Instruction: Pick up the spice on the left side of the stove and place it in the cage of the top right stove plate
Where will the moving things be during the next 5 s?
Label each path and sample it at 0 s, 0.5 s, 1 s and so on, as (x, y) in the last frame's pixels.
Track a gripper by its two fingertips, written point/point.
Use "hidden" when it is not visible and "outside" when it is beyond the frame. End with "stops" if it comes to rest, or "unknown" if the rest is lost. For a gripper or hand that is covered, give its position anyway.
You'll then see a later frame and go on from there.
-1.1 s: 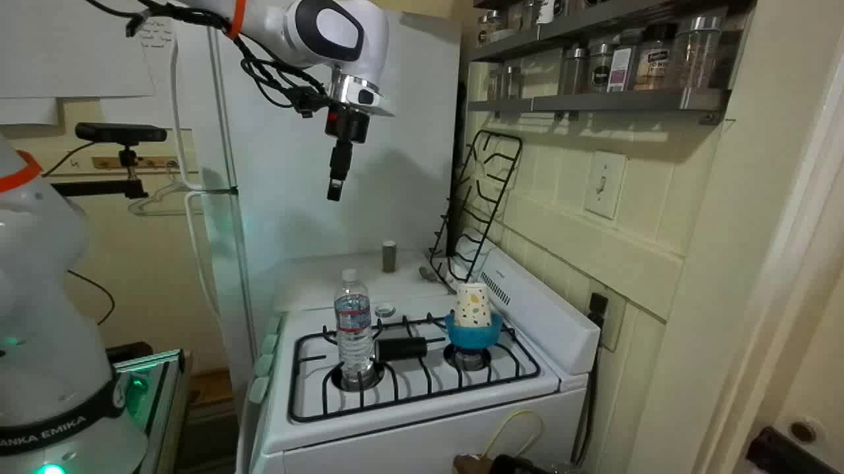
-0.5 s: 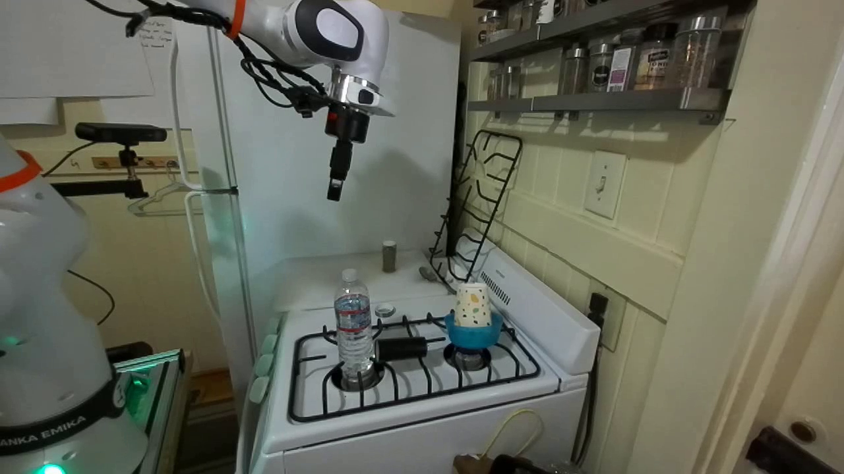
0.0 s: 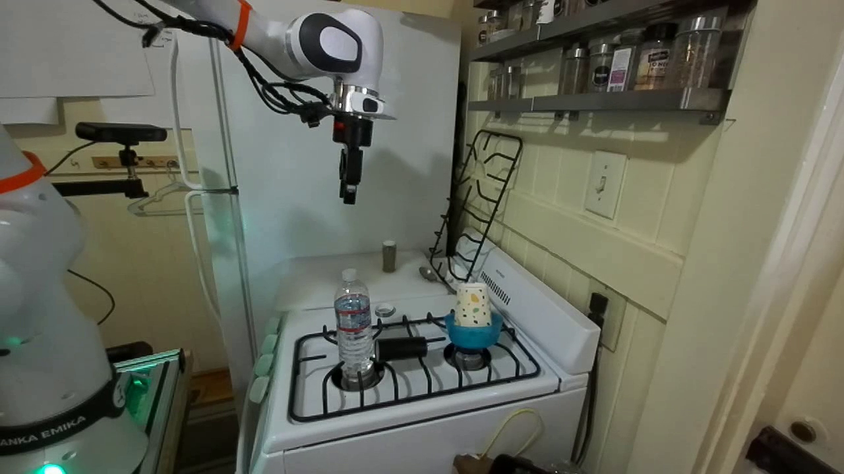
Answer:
small spice jar with white lid: (389, 257) (389, 257) (389, 257) (389, 257) (389, 257) (389, 257) (391, 251) (409, 235) (411, 248) (414, 272) (420, 294)
gripper: (349, 205)/(345, 200) (375, 220)/(362, 210) (383, 223)/(369, 213) (399, 240)/(385, 226) (396, 247)/(381, 233) (395, 251)/(383, 240) (394, 250)/(386, 243) (414, 225)/(407, 220) (412, 240)/(411, 233) (412, 252)/(412, 242) (420, 285)/(424, 276)

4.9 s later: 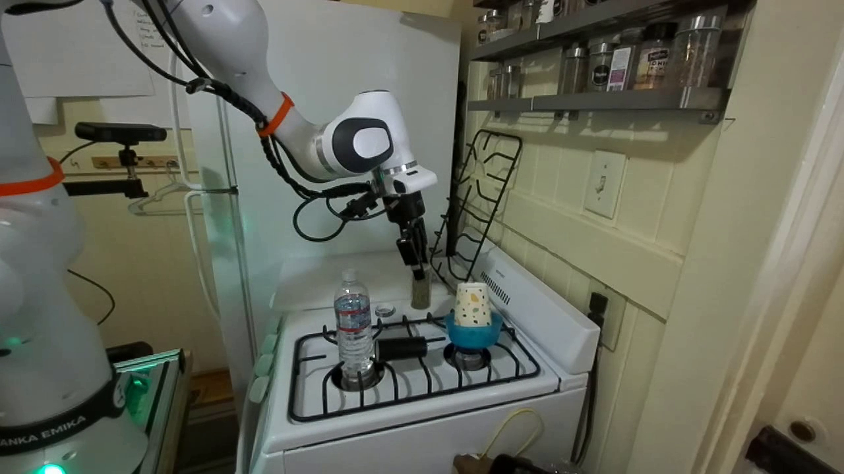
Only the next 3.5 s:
small spice jar with white lid: (421, 290) (418, 305) (419, 316) (422, 316) (423, 325) (423, 332) stops
gripper: (421, 279)/(424, 269) (418, 295)/(422, 286) (419, 306)/(425, 297) (421, 309)/(427, 299) (423, 319)/(429, 309) (421, 326)/(427, 315) (418, 319)/(428, 300) (419, 264)/(425, 247)

